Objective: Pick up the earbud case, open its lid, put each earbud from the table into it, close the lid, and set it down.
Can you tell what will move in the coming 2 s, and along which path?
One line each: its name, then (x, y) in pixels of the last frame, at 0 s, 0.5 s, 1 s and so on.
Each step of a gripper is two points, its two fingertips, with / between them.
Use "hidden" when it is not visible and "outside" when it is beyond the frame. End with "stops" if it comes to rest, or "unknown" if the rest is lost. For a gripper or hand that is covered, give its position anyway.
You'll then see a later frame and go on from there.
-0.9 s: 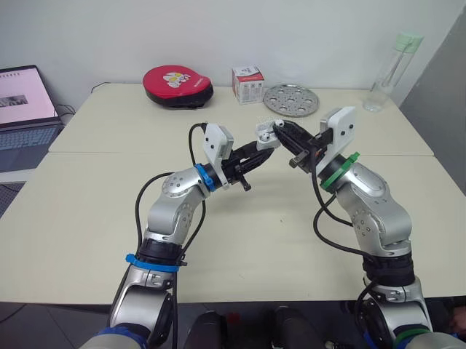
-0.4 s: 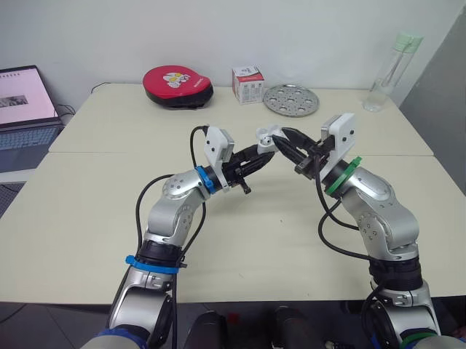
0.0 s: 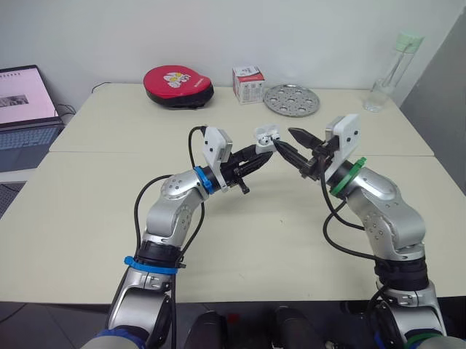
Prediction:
white earbud case: (267, 139) (280, 161) (278, 174) (271, 186) (258, 196)
white earbud: (274, 137) (287, 160) hidden hidden hidden
white earbud: (264, 140) (275, 161) hidden hidden hidden
left gripper: (273, 152)/(267, 145) (282, 174)/(277, 166) (280, 185)/(276, 175) (277, 193)/(273, 189) (269, 201)/(265, 198)
right gripper: (272, 140)/(288, 129) (297, 145)/(300, 142) (268, 153)/(272, 151) (293, 184)/(300, 166) (296, 202)/(308, 172)

